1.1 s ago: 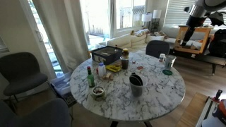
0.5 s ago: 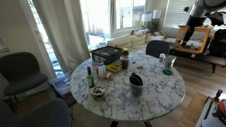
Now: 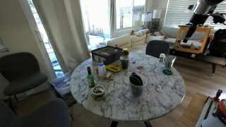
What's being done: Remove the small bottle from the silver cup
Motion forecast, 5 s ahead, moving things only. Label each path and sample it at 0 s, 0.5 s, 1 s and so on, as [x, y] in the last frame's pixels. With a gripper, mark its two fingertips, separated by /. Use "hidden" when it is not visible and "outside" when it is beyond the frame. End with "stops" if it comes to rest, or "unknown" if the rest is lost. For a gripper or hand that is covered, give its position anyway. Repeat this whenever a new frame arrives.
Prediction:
gripper: [186, 39]/[184, 43] [182, 40]/[181, 42] [182, 39]/[181, 42] [181, 41]/[179, 42] [177, 43]/[175, 43] [176, 46]/[173, 46] [173, 50]/[169, 51] [174, 53]/[170, 54] [172, 55]/[169, 57] [170, 56]/[168, 58] [170, 58]/[168, 60]

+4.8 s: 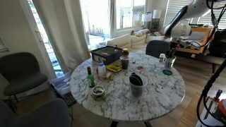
small clear bottle: hidden hidden hidden [168, 59] [168, 55] [165, 51] [160, 51] [154, 51] [148, 57] [147, 59] [147, 62]
gripper: [170, 58]/[168, 59] [170, 59]/[168, 61] [169, 59]/[167, 60] [169, 58]/[168, 60] [171, 52]/[169, 54] [169, 45]/[168, 47] [163, 49]/[163, 50] [157, 47]/[156, 48] [151, 53]/[150, 54] [150, 58]/[148, 60] [149, 58]/[147, 60]

